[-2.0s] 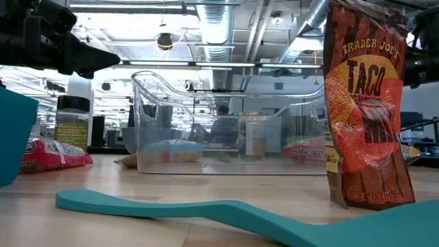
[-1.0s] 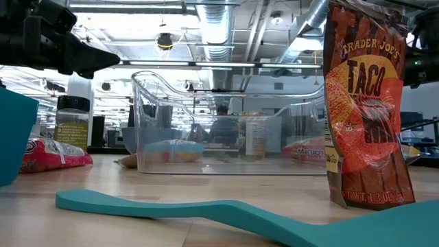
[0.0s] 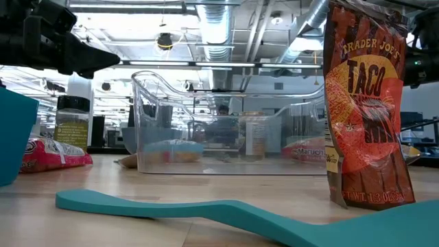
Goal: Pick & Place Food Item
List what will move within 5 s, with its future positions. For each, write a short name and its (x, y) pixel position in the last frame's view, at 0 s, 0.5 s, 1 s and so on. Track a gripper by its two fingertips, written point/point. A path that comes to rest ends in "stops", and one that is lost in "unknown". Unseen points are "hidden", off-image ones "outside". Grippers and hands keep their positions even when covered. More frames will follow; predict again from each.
robot's right gripper: (333, 83)/(333, 83) (333, 83)/(333, 83) (333, 64)/(333, 64) (333, 61)/(333, 61) (347, 49)/(347, 49) (371, 76)/(371, 76) (372, 108)/(372, 108) (373, 118)/(373, 118) (362, 126)/(362, 126) (366, 139)/(366, 139) (359, 141)/(364, 138)

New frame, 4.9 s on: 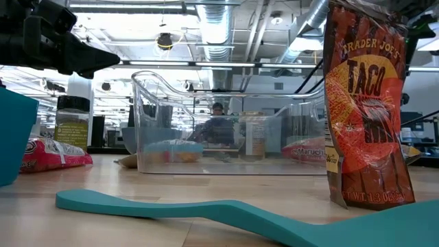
yellow ramen packet: (381, 152) (381, 152) (383, 151) (383, 146) (384, 139) hidden (322, 58) (295, 26) (283, 41) (274, 84) (289, 102)
robot's right gripper: (362, 141)/(367, 139) (362, 150)/(366, 147) (366, 158)/(369, 155) (364, 150)/(364, 150) (357, 116)/(357, 116) (338, 63)/(338, 63) (323, 17)/(323, 17) outside (275, 1)/(275, 1) (267, 34)/(267, 34) (287, 64)/(287, 64)

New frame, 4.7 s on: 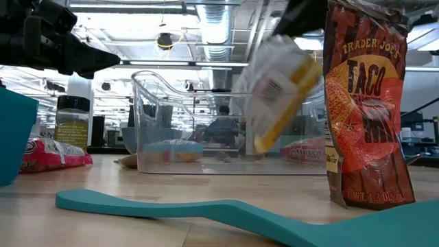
yellow ramen packet: (280, 93) (294, 108) (303, 118) (304, 122) (305, 126) stops
robot's left gripper: (120, 62)/(118, 61) (120, 63)/(118, 61) (120, 63)/(118, 61) (120, 62)/(118, 61) (120, 63)/(118, 61) (120, 62)/(118, 61) (120, 62)/(118, 61) (120, 63)/(118, 61) (120, 63)/(118, 61) (119, 26)/(118, 23) (123, 20)/(122, 16)
robot's right gripper: (274, 44)/(274, 44) (297, 71)/(297, 71) (302, 81)/(302, 81) (300, 89)/(300, 89) (303, 90)/(309, 93) (311, 78)/(317, 82) (313, 51)/(319, 56) (307, 36)/(311, 38) (296, 40)/(300, 42) (269, 16)/(271, 21) (266, 27)/(268, 31)

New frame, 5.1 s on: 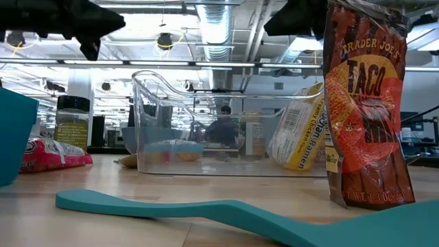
robot's left gripper: (127, 27)/(126, 24) (120, 44)/(119, 41) (74, 80)/(74, 80) (58, 84)/(58, 84) (59, 85)/(58, 83) (75, 88)/(69, 77) (95, 83)/(81, 72) (87, 102)/(70, 96) (83, 121)/(64, 116) (86, 119)/(70, 114) (86, 118)/(74, 115)

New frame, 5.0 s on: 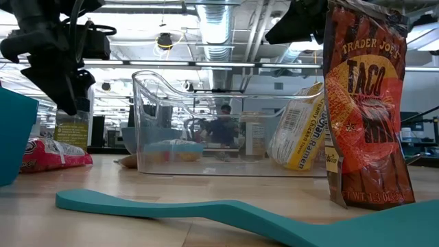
spice jar with black lid: (72, 129) (72, 129) (72, 129) (72, 129) (73, 129) (74, 129) (72, 129) (71, 129) (74, 129) (80, 127) (80, 122)
robot's left gripper: (86, 118)/(74, 115) (86, 118)/(75, 115) (86, 118)/(75, 115) (86, 118)/(75, 115) (87, 118)/(77, 115) (87, 118)/(78, 115) (82, 119)/(74, 114) (81, 119)/(75, 114) (81, 125)/(75, 121) (86, 123)/(81, 117) (89, 114)/(83, 106)

